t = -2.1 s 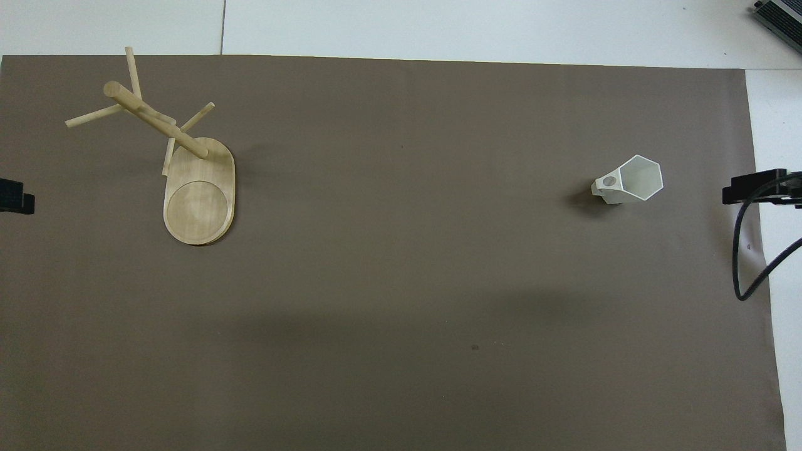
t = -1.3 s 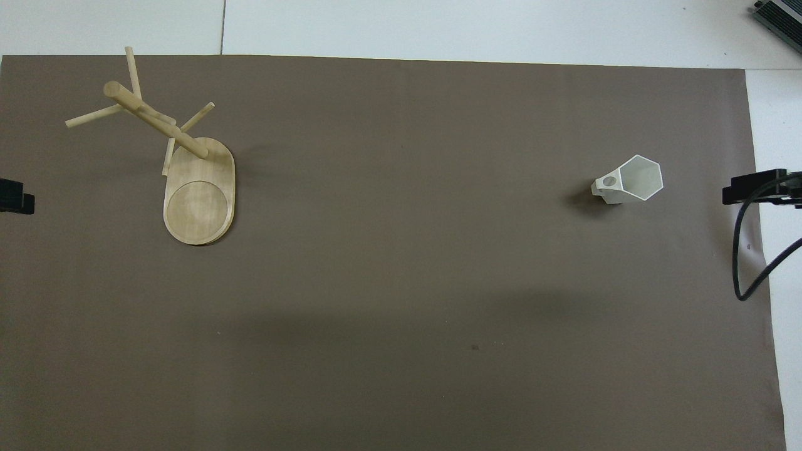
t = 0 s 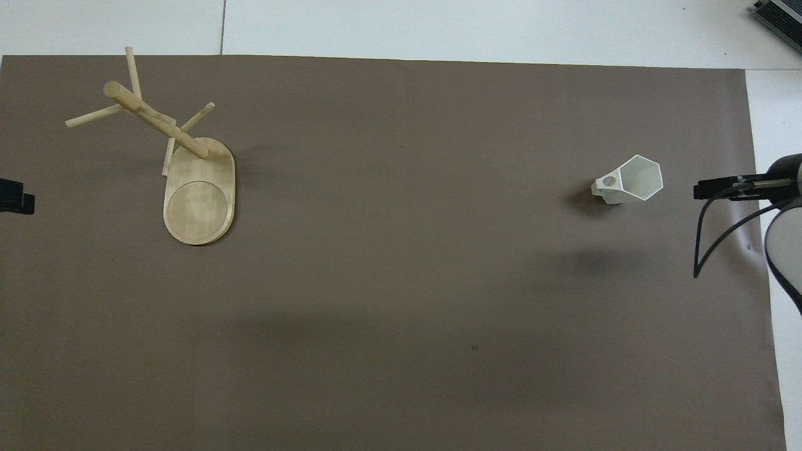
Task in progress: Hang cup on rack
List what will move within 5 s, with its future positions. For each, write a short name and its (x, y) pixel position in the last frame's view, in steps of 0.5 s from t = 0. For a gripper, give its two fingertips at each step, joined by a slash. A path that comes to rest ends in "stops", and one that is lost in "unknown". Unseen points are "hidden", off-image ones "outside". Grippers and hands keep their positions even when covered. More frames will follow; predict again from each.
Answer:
white faceted cup: (629, 180) (629, 180) (629, 180) (629, 180) (629, 180) (629, 180) (629, 180) (628, 177) (626, 177) (621, 174) (575, 167)
robot's right gripper: (750, 190)/(695, 191) (720, 170)/(670, 174) (697, 165)/(649, 169) (685, 167)/(639, 171) (676, 168)/(633, 172) (667, 168)/(635, 172) (655, 170)/(643, 172) (649, 169)/(646, 169) (648, 169)/(645, 170) (645, 166)/(643, 167) (607, 165)/(605, 164)

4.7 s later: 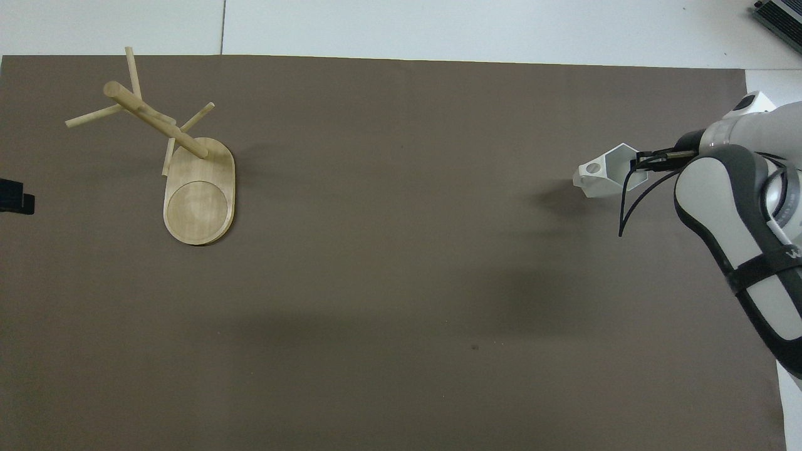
white faceted cup: (612, 172) (541, 162) (470, 153) (402, 150) (341, 156) (300, 163) (271, 161) (261, 159) (246, 163) (235, 168) (233, 169)
robot's left gripper: (23, 204)/outside (23, 204)/outside (23, 204)/outside (28, 204)/outside (53, 200)/outside (133, 197)/(61, 225) (154, 161)/(108, 221) (171, 135)/(153, 205) (177, 122)/(173, 192) (188, 129)/(187, 197) (201, 140)/(201, 205)
robot's right gripper: (634, 165)/(632, 165) (572, 162)/(570, 161) (486, 155)/(484, 154) (422, 152)/(420, 151) (372, 156)/(370, 156) (327, 163)/(325, 162) (309, 158)/(306, 157) (295, 159)/(292, 158) (285, 164)/(282, 162) (274, 169)/(271, 168) (270, 171)/(267, 170)

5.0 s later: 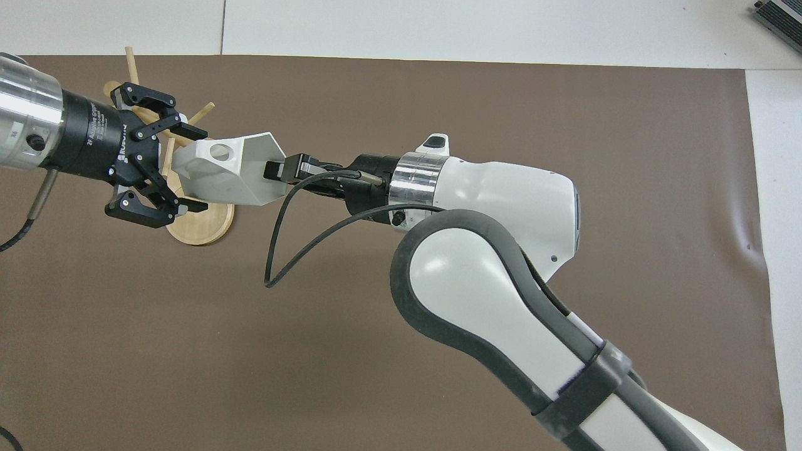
white faceted cup: (233, 169) (233, 169) (229, 167) (225, 165) (223, 162) (215, 148) (211, 133) (207, 121) (201, 120) (194, 125) (193, 131)
robot's left gripper: (200, 139)/(200, 204) (206, 153)/(207, 201) (203, 154)/(204, 201) (197, 153)/(199, 200) (197, 153)/(200, 199) (185, 142)/(192, 188) (181, 136)/(190, 181) (174, 126)/(195, 163) (169, 132)/(192, 166) (163, 143)/(191, 171) (162, 148)/(192, 173)
robot's right gripper: (270, 171)/(267, 170) (270, 170)/(267, 168) (268, 168)/(265, 166) (263, 166)/(261, 165) (263, 164)/(261, 163) (273, 169)/(254, 159) (295, 175)/(253, 155) (396, 130)/(354, 124) (524, 116)/(482, 127) (639, 146)/(592, 161) (715, 183)/(659, 195)

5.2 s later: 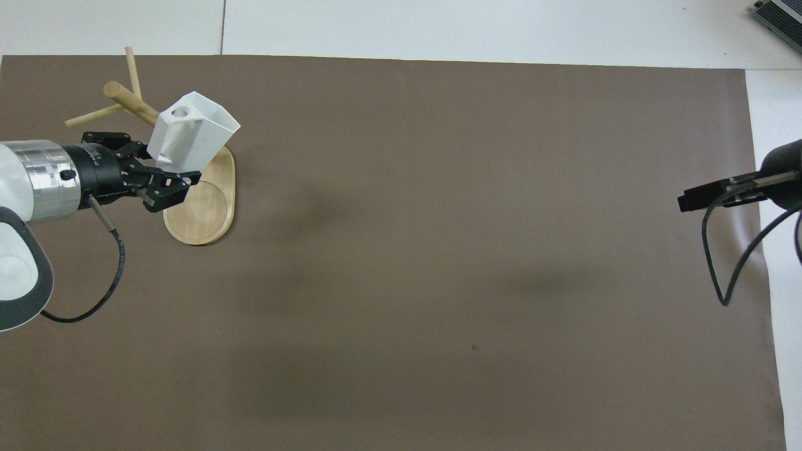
white faceted cup: (193, 133) (197, 128) (198, 120) (192, 115) (202, 116) (200, 121) (180, 120) (172, 122) (176, 125) stops
robot's left gripper: (164, 150)/(193, 174) (170, 147)/(200, 168) (171, 141)/(203, 160) (168, 137)/(201, 152) (179, 141)/(211, 154) (180, 148)/(212, 158) (163, 147)/(195, 154) (150, 149)/(183, 154) (143, 149)/(187, 161) (96, 137)/(142, 173) (107, 134)/(122, 198)
robot's right gripper: (741, 194)/(683, 203) (790, 215)/(728, 219) (791, 222)/(729, 223) (790, 223)/(727, 217) (790, 223)/(727, 217) outside/(738, 217) outside/(737, 216) (799, 219)/(733, 215) outside/(746, 204) outside/(750, 196) outside/(746, 193)

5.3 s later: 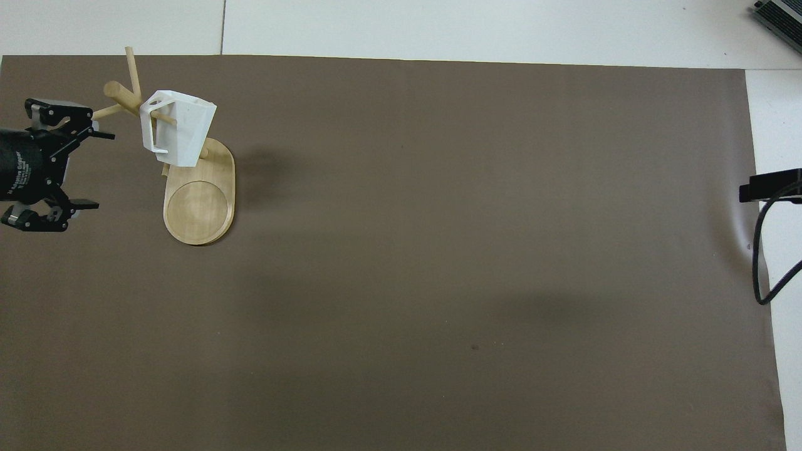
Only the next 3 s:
robot's left gripper: (104, 136)/(89, 200) (103, 158)/(54, 202) (87, 175)/(20, 196) (67, 189)/outside (65, 190)/outside (54, 194)/outside (47, 195)/outside

